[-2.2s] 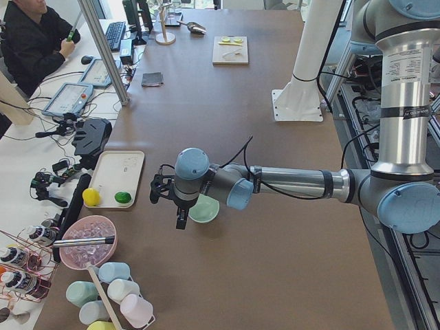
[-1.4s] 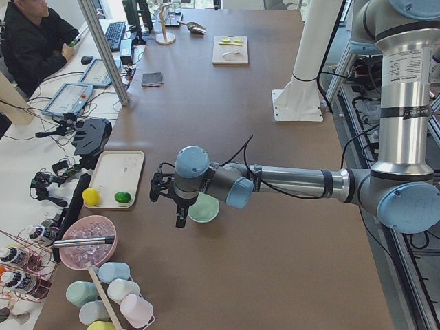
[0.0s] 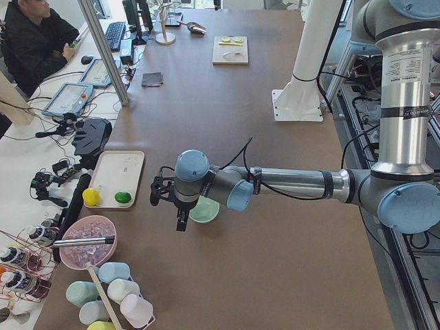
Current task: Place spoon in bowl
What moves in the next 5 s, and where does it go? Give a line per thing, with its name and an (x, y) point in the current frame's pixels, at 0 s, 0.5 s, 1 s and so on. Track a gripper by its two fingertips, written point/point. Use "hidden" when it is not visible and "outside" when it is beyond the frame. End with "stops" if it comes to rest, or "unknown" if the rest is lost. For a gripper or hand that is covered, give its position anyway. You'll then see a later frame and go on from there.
light green bowl: (203, 209) (203, 209) (203, 209) (203, 209) (203, 209) (203, 209) hidden hidden (206, 200) (199, 167) (192, 133)
robot's left gripper: (180, 226)/(184, 203) (180, 226)/(184, 203) (180, 225)/(184, 202) (179, 222)/(183, 199) (173, 216)/(181, 195) (178, 223)/(188, 204) (188, 226)/(197, 207) (194, 227)/(200, 213) (199, 214)/(199, 213) (186, 176)/(186, 175) (175, 141)/(175, 140)
robot's right gripper: (215, 11)/(217, 6) (215, 11)/(217, 7) (216, 11)/(217, 7) (215, 11)/(216, 7) (214, 11)/(215, 7) (214, 11)/(215, 7) (214, 11)/(215, 7) (214, 11)/(215, 7) (213, 11)/(214, 7) (208, 10)/(209, 5) (205, 11)/(207, 8)

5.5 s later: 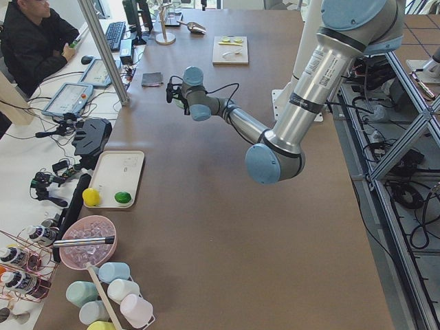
light green bowl: (185, 100) (200, 95) (209, 93) (209, 96) (209, 99) stops
robot's left gripper: (188, 107)/(188, 107) (205, 97)/(205, 96) (207, 103)/(207, 102) (208, 108)/(208, 107) (206, 104)/(208, 97) (199, 97)/(203, 85) (195, 100)/(200, 87) stops
robot's right gripper: (203, 11)/(204, 7) (204, 12)/(205, 8) (204, 12)/(206, 8) (204, 13)/(206, 9) (204, 12)/(205, 8) (213, 26)/(211, 21) (221, 43)/(216, 38) (226, 54)/(220, 48) (229, 56)/(223, 51) stops

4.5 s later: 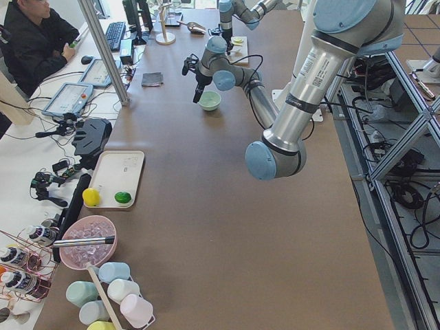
white spoon: (232, 53) (225, 50) (218, 46) (212, 54) (206, 71) (201, 88) (204, 92) (207, 96) (204, 96) stops
robot's left gripper: (194, 103)/(199, 90) (194, 103)/(199, 90) (189, 107)/(194, 94) (173, 132)/(181, 118) (161, 159)/(171, 143) (160, 168)/(170, 151) (160, 171)/(169, 154) (160, 172)/(169, 155) (159, 173)/(169, 156) (158, 173)/(168, 157) (155, 169)/(166, 153)
robot's right gripper: (228, 55)/(226, 53) (227, 52)/(226, 51) (217, 46)/(216, 45) (203, 52)/(203, 51) (193, 76)/(193, 75) (197, 89)/(197, 88) (202, 94)/(202, 93) (203, 96)/(203, 94) (201, 94)/(200, 93) (198, 93)/(197, 87) (192, 68)/(192, 63)

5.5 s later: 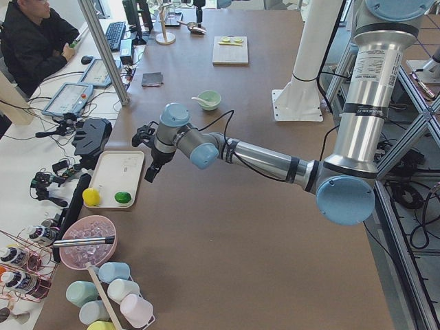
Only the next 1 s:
robot's left gripper: (149, 177)/(161, 161) (150, 203)/(160, 184) (162, 215)/(168, 193)
robot's right gripper: (196, 33)/(195, 28) (207, 9)/(205, 4) (214, 3)/outside

